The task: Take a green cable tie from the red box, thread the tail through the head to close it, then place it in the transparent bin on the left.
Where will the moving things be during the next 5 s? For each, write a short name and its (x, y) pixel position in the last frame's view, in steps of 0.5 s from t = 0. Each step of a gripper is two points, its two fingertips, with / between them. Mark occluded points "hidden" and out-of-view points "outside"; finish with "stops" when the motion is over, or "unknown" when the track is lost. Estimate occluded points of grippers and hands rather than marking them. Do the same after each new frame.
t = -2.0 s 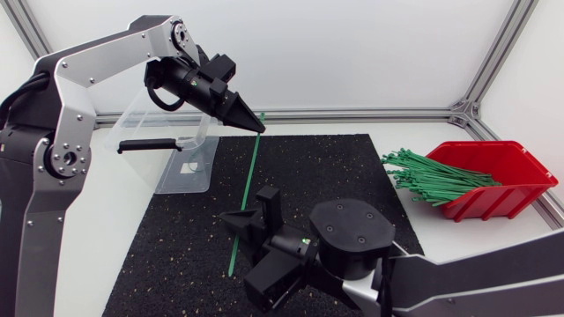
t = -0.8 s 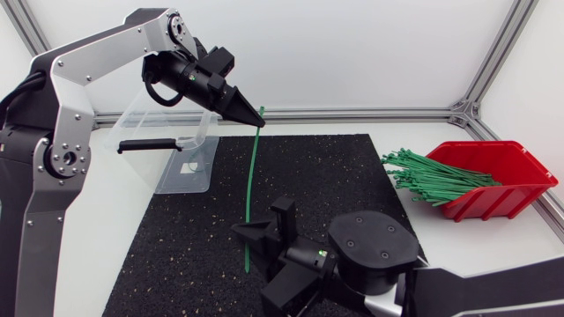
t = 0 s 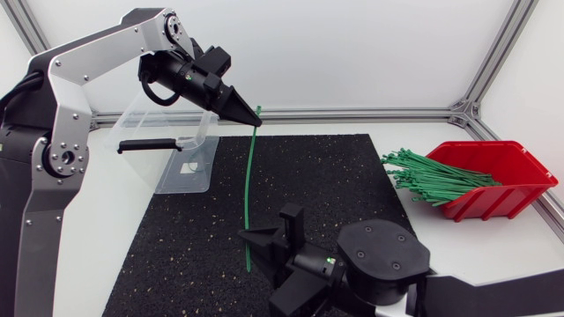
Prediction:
green cable tie: (248, 185) (245, 187) (247, 183) (249, 181) (249, 178) (248, 175) stops
robot's right gripper: (239, 242)/(238, 233) (240, 243)/(239, 235) (237, 246)/(236, 239) (240, 260)/(236, 245) (242, 245)/(237, 231) (241, 240)/(235, 226) (232, 237)/(226, 223) (232, 233)/(227, 221) (230, 229)/(227, 223) (233, 230)/(226, 220) (235, 225)/(227, 216)

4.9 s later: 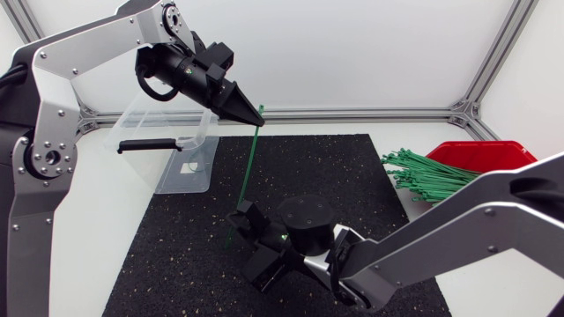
green cable tie: (248, 172) (248, 173) (248, 173) (245, 174) (242, 176) (243, 178) (244, 184) (241, 187) (241, 186) (242, 183) (242, 179)
robot's left gripper: (264, 126)/(264, 126) (264, 126)/(264, 126) (264, 126)/(264, 126) (263, 125)/(263, 125) (262, 125)/(262, 125) (262, 125)/(262, 125) (262, 126)/(262, 126) (258, 125)/(258, 125) (254, 126)/(254, 126) (256, 130)/(256, 130) (255, 139)/(255, 139)
robot's right gripper: (234, 225)/(226, 216) (240, 231)/(231, 222) (232, 228)/(224, 222) (227, 227)/(222, 222) (221, 216)/(220, 214) (218, 206)/(217, 204) (224, 208)/(221, 203) (223, 223)/(220, 218) (222, 237)/(219, 233) (221, 235)/(221, 235) (223, 214)/(223, 214)

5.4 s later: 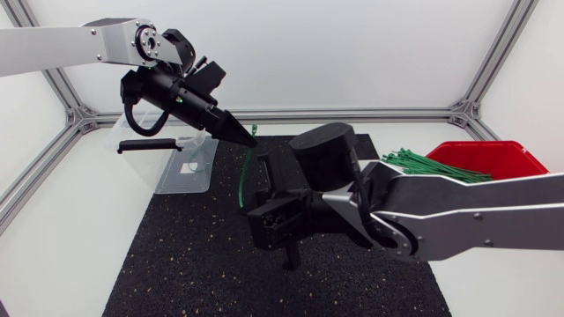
green cable tie: (242, 176) (241, 179) (238, 184) (220, 180) (247, 194) (266, 204) (270, 204) (269, 204) (267, 204) stops
robot's left gripper: (257, 147)/(257, 147) (256, 146)/(256, 146) (243, 138)/(243, 138) (235, 136)/(235, 136) (266, 152)/(266, 152) (288, 151)/(288, 151) (292, 152)/(292, 152) (293, 151)/(293, 151) (290, 151)/(290, 151) stops
robot's right gripper: (234, 214)/(234, 214) (243, 219)/(241, 208) (259, 212)/(257, 188) (291, 188)/(291, 161) (299, 192)/(298, 170) (298, 227)/(292, 210) (280, 244)/(271, 230) (263, 241)/(254, 228) (250, 247)/(244, 239) (243, 248)/(239, 243) (237, 249)/(234, 244)

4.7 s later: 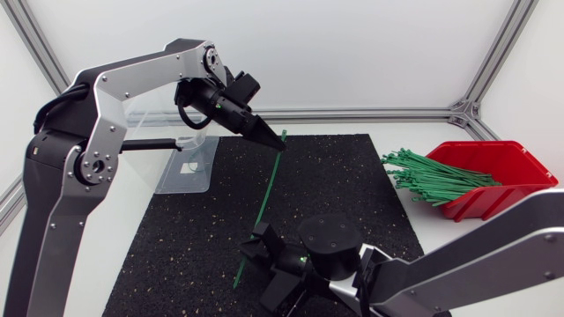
green cable tie: (264, 204) (263, 204) (264, 204) (265, 204) (266, 203) (268, 187) (265, 190) (262, 192) stops
robot's left gripper: (286, 150)/(286, 150) (286, 150)/(286, 150) (286, 150)/(286, 150) (285, 150)/(285, 150) (284, 156)/(284, 156) (268, 160)/(268, 160) (261, 168)/(261, 168) (266, 172)/(266, 172) (262, 176)/(262, 176) (258, 172)/(258, 172) (256, 180)/(256, 180)
robot's right gripper: (241, 250)/(237, 245) (235, 246)/(232, 242) (231, 246)/(229, 242) (237, 253)/(235, 251) (239, 242)/(239, 241) (254, 215)/(254, 215) (265, 223)/(265, 223) (264, 230)/(264, 230) (260, 232)/(260, 232) (260, 227)/(260, 227) (257, 224)/(257, 224)

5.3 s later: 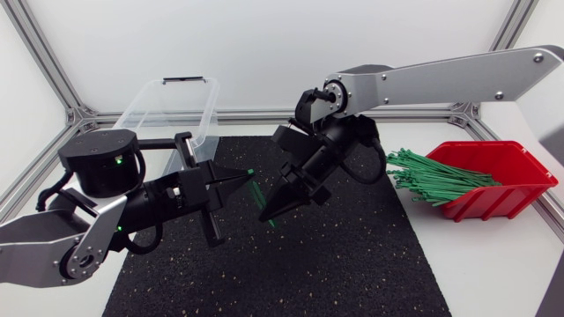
robot's left gripper: (255, 176)/(255, 176) (257, 174)/(257, 174) (259, 176)/(259, 176) (260, 176)/(260, 176) (262, 177)/(262, 177) (264, 181)/(264, 181) (264, 185)/(264, 185) (269, 190)/(269, 190) stops
robot's right gripper: (258, 223)/(258, 223) (260, 219)/(260, 219) (260, 219)/(260, 219) (259, 220)/(259, 220) (259, 218)/(259, 218) (262, 216)/(262, 216) (262, 217)/(262, 217) (261, 213)/(261, 213) (266, 214)/(262, 208) (278, 197)/(272, 187) (264, 193)/(260, 184)

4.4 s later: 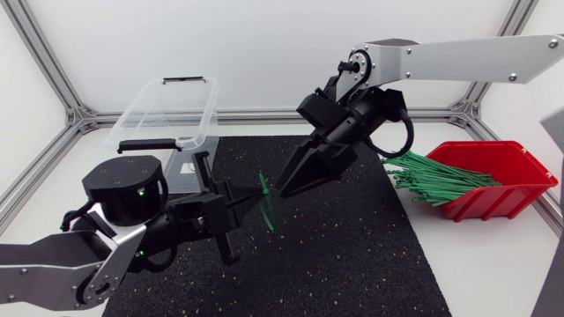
green cable tie: (267, 201) (269, 202) (270, 204) (272, 205) (276, 205) (275, 202) (267, 196) (246, 151) (217, 125) (187, 106) (176, 118)
robot's left gripper: (268, 192)/(268, 192) (269, 192)/(269, 192) (271, 190)/(271, 190) (271, 190)/(271, 190) (279, 198)/(279, 198) (278, 197)/(278, 197) (270, 195)/(270, 195) (247, 142)/(247, 142) (198, 67)/(198, 67) (164, 69)/(164, 69) (160, 83)/(169, 96)
robot's right gripper: (279, 200)/(273, 190) (266, 192)/(262, 183) (262, 190)/(259, 184) (259, 185)/(259, 184) (259, 182)/(259, 182) (254, 175)/(254, 175) (260, 179)/(260, 174) (297, 197)/(296, 174) (320, 176)/(324, 145) (343, 156)/(351, 125) (356, 153)/(365, 120)

